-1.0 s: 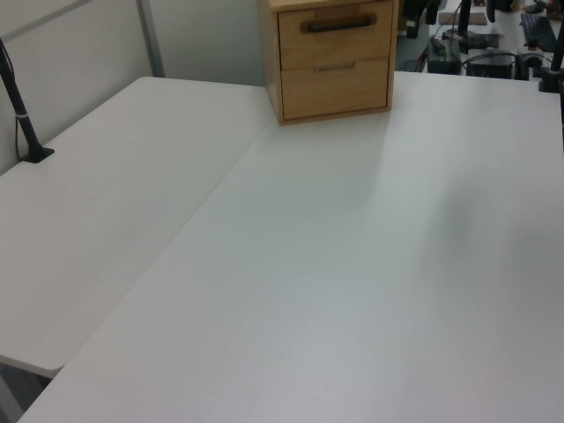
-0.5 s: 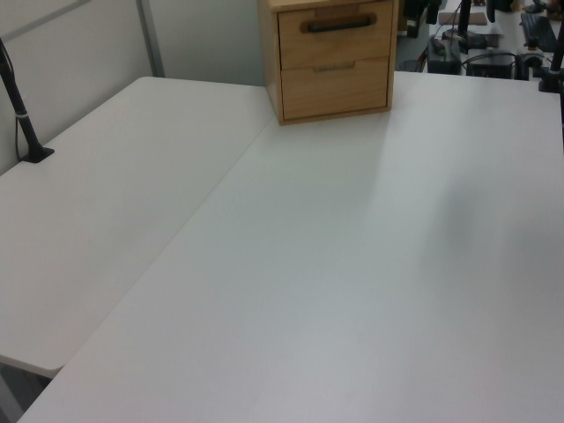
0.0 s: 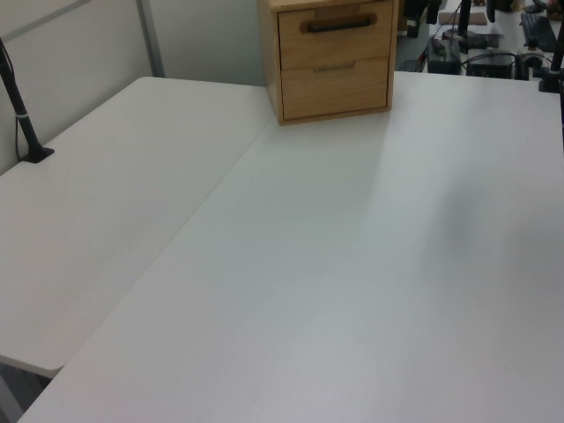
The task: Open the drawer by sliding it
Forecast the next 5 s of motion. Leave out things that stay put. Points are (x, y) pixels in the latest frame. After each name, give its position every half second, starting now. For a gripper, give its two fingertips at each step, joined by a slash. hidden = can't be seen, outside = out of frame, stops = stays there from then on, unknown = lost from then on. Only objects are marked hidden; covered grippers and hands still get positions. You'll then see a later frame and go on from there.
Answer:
gripper: (431, 23)/(413, 36) (430, 24)/(413, 37) (428, 27)/(411, 38) (413, 16)/(406, 32) outside/(372, 14) (349, 3)/(347, 35) (350, 15)/(349, 42) (349, 20)/(349, 42) (351, 23)/(350, 34) (350, 24)/(349, 31) (345, 32)/(345, 39)

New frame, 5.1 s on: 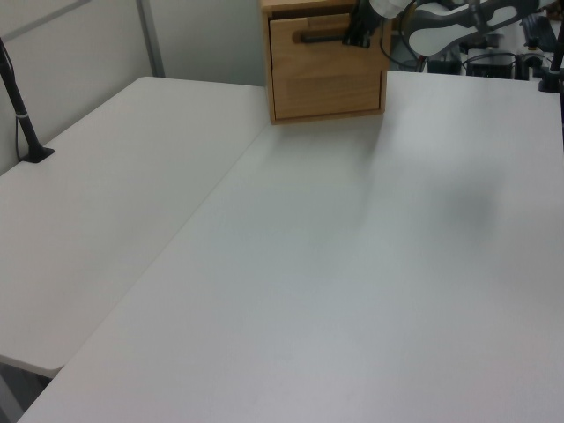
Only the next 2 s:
gripper: (344, 35)/(344, 41) (344, 28)/(344, 32) (354, 28)/(354, 28) (361, 35)/(359, 47) (366, 58)/(349, 77)

